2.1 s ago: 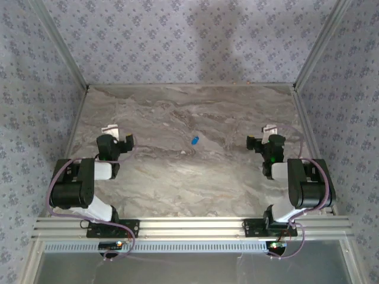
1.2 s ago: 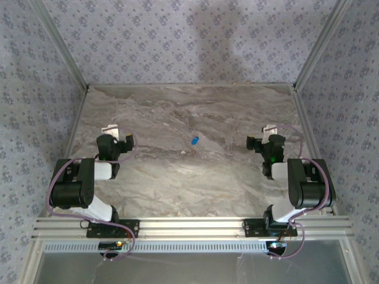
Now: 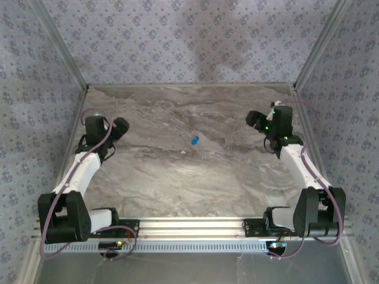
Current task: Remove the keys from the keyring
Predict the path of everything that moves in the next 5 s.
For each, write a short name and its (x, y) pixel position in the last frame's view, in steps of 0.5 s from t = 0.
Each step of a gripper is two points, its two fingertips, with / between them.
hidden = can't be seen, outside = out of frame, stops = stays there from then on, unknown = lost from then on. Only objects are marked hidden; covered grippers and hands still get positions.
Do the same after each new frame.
robot's left gripper: (111, 136)/(124, 123) (138, 159)/(150, 149) (141, 165)/(152, 155) (141, 167)/(152, 157) (141, 168)/(152, 158) (140, 168)/(152, 158) (143, 158)/(156, 151) (154, 145)/(167, 148) (171, 144)/(183, 154) (182, 147)/(191, 157) (186, 156)/(196, 169)
robot's right gripper: (250, 115)/(264, 122) (207, 126)/(216, 126) (193, 134)/(200, 132) (192, 136)/(198, 133) (194, 137)/(197, 136) (196, 136)/(196, 136) (193, 125)/(193, 124) (191, 132)/(192, 131) (196, 141)/(196, 141) (196, 139)/(196, 139) (199, 137)/(199, 137)

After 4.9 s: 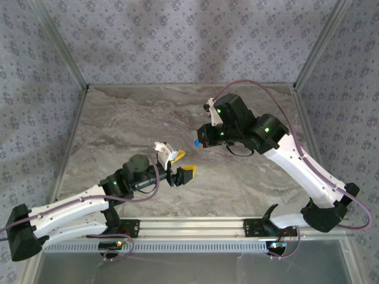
blue-headed keys on a keyring: (197, 142) (195, 142) (192, 143) (190, 143) (191, 144) (192, 144) (192, 144) (193, 144) (193, 144) (188, 135) (188, 129)
robot's left gripper: (185, 154)/(196, 166) (187, 152)/(199, 167) (188, 148)/(201, 164) (186, 146)/(200, 161) (188, 147)/(200, 160) (191, 147)/(201, 159) (193, 147)/(203, 159) (195, 143)/(205, 155) (197, 144)/(200, 147) (189, 138)/(189, 138) (193, 138)/(193, 138)
robot's right gripper: (199, 136)/(199, 136) (196, 139)/(197, 139) (193, 138)/(193, 138) (192, 137)/(192, 137) (192, 138)/(192, 138) (192, 138)/(192, 138) (192, 137)/(192, 137) (192, 138)/(192, 138) (194, 139)/(194, 139) (199, 140)/(207, 140) (215, 140)/(225, 140)

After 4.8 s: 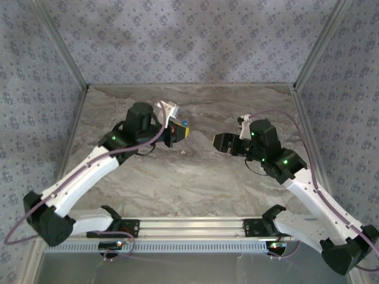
blue-headed keys on a keyring: (184, 124) (194, 137) (196, 138) (199, 140) (199, 141) (197, 144) (195, 147) (195, 155) (193, 162) (192, 165) (193, 166)
robot's left gripper: (188, 130)/(188, 130) (196, 145)/(196, 145) (202, 149)/(202, 149) (203, 151)/(203, 151) (202, 148)/(201, 148) (198, 147)/(198, 147) (190, 149)/(190, 152) (179, 158)/(183, 166) (183, 163)/(189, 175) (189, 165)/(192, 174) (192, 166)/(193, 167)
robot's right gripper: (214, 139)/(225, 141) (218, 134)/(223, 131) (206, 151)/(205, 141) (203, 155)/(200, 144) (202, 153)/(201, 149) (200, 149)/(200, 148) (198, 146)/(198, 146) (200, 158)/(200, 158) (198, 165)/(198, 165) (196, 165)/(196, 165) (195, 167)/(195, 166)

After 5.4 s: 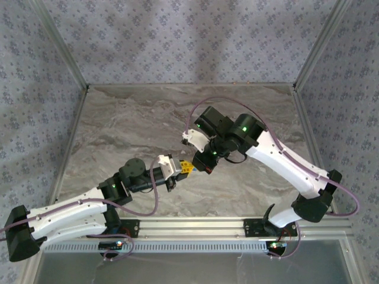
robot's left gripper: (193, 166)/(193, 167) (189, 167)/(189, 167) (186, 166)/(189, 172) (190, 163)/(193, 171) (193, 165)/(193, 165) (189, 165)/(189, 165) (187, 163)/(189, 168) (189, 162)/(193, 171) (189, 155)/(195, 166) (193, 152)/(198, 163) (196, 155)/(198, 160)

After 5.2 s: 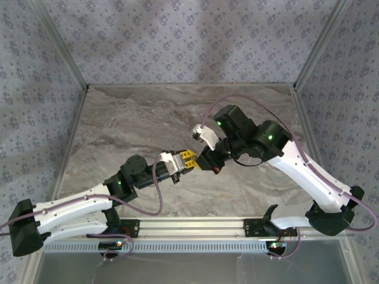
robot's left gripper: (196, 155)/(198, 159) (198, 158)/(200, 162) (200, 160)/(200, 161) (200, 160)/(201, 163) (200, 157)/(202, 163) (201, 159)/(201, 161) (200, 156)/(202, 163) stops

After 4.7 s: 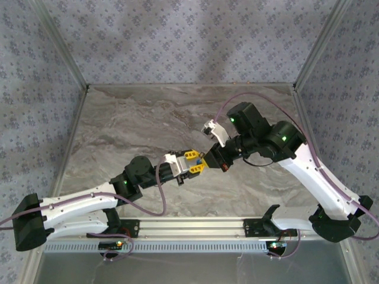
robot's left gripper: (202, 156)/(205, 164) (202, 155)/(205, 164) (202, 155)/(204, 163) (202, 159)/(202, 159) (201, 159)/(202, 160) (204, 157)/(207, 164) (205, 154)/(207, 160) (207, 156)/(207, 156) (204, 155)/(205, 155) (205, 156)/(205, 156) (201, 154)/(201, 154)
robot's right gripper: (203, 161)/(203, 161) (202, 162)/(202, 162) (202, 163)/(202, 163) (202, 161)/(202, 161) (203, 161)/(203, 161) (204, 159)/(204, 159) (203, 159)/(203, 159) (203, 159)/(203, 159) (208, 160)/(208, 160) (210, 160)/(210, 159) (206, 157)/(206, 157)

